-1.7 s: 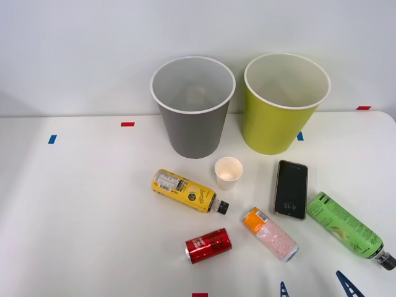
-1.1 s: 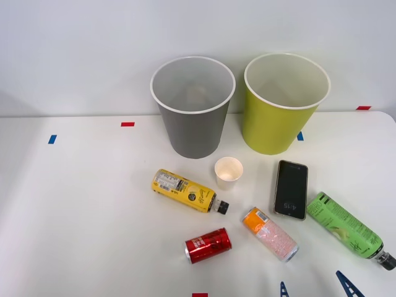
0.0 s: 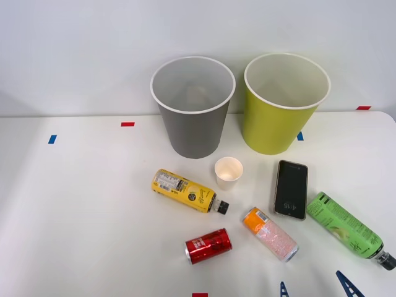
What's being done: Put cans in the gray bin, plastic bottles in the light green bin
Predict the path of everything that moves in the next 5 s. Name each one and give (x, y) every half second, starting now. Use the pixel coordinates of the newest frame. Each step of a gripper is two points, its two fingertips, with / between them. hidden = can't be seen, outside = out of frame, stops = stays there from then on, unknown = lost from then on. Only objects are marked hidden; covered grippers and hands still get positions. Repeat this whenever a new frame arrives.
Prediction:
gripper with blue fingers: (282, 282)/(337, 272) (281, 281)/(336, 271) (279, 280)/(335, 270) (280, 276)/(335, 266) (297, 270)/(350, 256) (325, 272)/(375, 254) (335, 250)/(377, 225) (327, 232)/(367, 204) (329, 226)/(365, 194) (332, 225)/(364, 193) (329, 225)/(360, 195)

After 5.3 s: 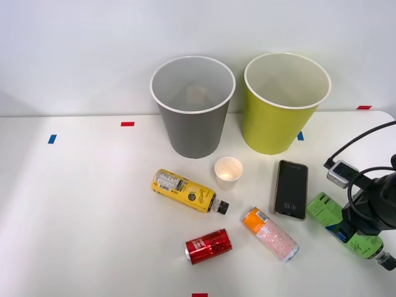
green plastic bottle: (348, 228) (348, 228) (348, 228) (350, 230) (345, 213) (339, 191) (333, 165) (321, 108) (316, 55) (311, 27) (295, 25)
gripper with blue fingers: (325, 227)/(356, 197) (313, 226)/(346, 197) (309, 224)/(344, 197) (315, 221)/(339, 202) (313, 203)/(337, 185) (309, 181)/(336, 162) (304, 154)/(334, 134) (298, 90)/(332, 78) (299, 29)/(335, 25) (300, 1)/(330, 0) (284, 1)/(313, 0)

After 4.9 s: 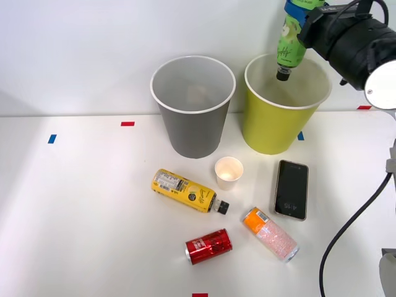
green plastic bottle: (298, 22) (287, 37) (265, 99) (268, 102) stops
gripper with blue fingers: (286, 1)/(313, 0) (277, 2)/(314, 1) (284, 25)/(330, 14) (311, 90)/(357, 89) (334, 148)/(381, 155) (337, 165)/(386, 172) (341, 181)/(392, 189) (343, 205)/(395, 212) (330, 257)/(388, 258) (300, 292)/(362, 288) (289, 296)/(351, 294)

